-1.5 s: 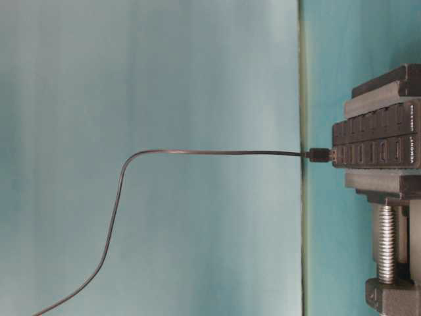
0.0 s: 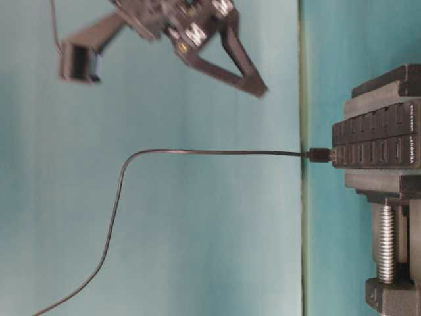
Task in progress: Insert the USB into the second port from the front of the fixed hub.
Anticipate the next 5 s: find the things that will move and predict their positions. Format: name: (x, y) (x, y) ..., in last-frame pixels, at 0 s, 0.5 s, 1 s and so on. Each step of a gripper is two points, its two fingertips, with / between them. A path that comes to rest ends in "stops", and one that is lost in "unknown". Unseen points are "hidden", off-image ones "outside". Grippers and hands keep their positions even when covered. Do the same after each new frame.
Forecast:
black USB plug with cable: (320, 155) (320, 155) (320, 155) (320, 155) (320, 155) (320, 155) (320, 155) (320, 156) (318, 157) (289, 157) (270, 156)
robot's left gripper: outside outside outside outside outside outside outside outside (187, 315)/outside stops
robot's right gripper: (266, 95)/(266, 95) (290, 128)/(290, 128) (301, 140)/(300, 140) (304, 141)/(297, 140) (319, 151)/(290, 147) (327, 168)/(298, 161) (329, 167)/(303, 161) (314, 166)/(312, 166) (314, 166)/(312, 165) (282, 166)/(280, 166) (262, 162)/(261, 161)

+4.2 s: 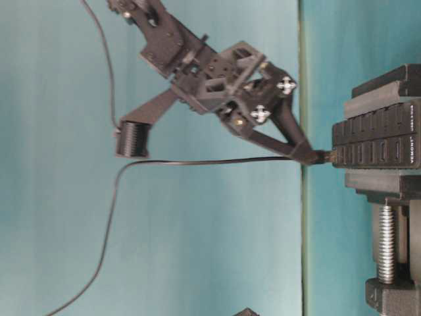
black USB plug with cable: (316, 157) (272, 158) (269, 155) (263, 157) (263, 159) (287, 158) (324, 156) (347, 154) (360, 152) (364, 152) (367, 153)
robot's right gripper: (310, 167)/(309, 166) (266, 165)/(265, 165) (260, 161)/(259, 161) (247, 161)/(247, 161) (250, 164)/(249, 164) (270, 164)/(269, 164) (314, 164)/(312, 164) (333, 164)/(332, 164) (351, 161)/(349, 162) (354, 162)/(352, 162) (360, 161)/(358, 161)

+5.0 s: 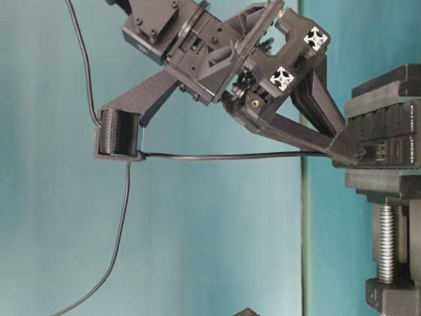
robot's left gripper: (187, 315)/outside (188, 315)/outside (186, 315)/outside (187, 315)/outside (190, 315)/outside (189, 313)/(190, 315) (193, 312)/(193, 314) (193, 312)/(193, 314) (193, 312)/(193, 314) (194, 315)/outside (202, 315)/outside
robot's right gripper: (360, 161)/(357, 161) (362, 159)/(360, 159) (369, 151)/(367, 151) (372, 151)/(370, 151) (380, 145)/(378, 145) (393, 139)/(390, 139) (394, 137)/(392, 137) (395, 136)/(393, 137) (392, 138)/(390, 139) (414, 145)/(371, 150) (412, 146)/(365, 150)

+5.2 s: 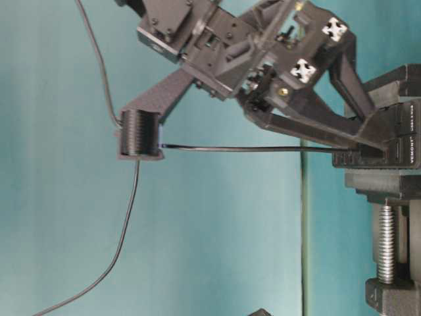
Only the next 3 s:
robot's right gripper: (404, 144)/(358, 149) (380, 132)/(339, 140) (343, 104)/(309, 118) (312, 83)/(283, 102) (285, 48)/(262, 75) (286, 30)/(262, 62) (289, 24)/(265, 58)

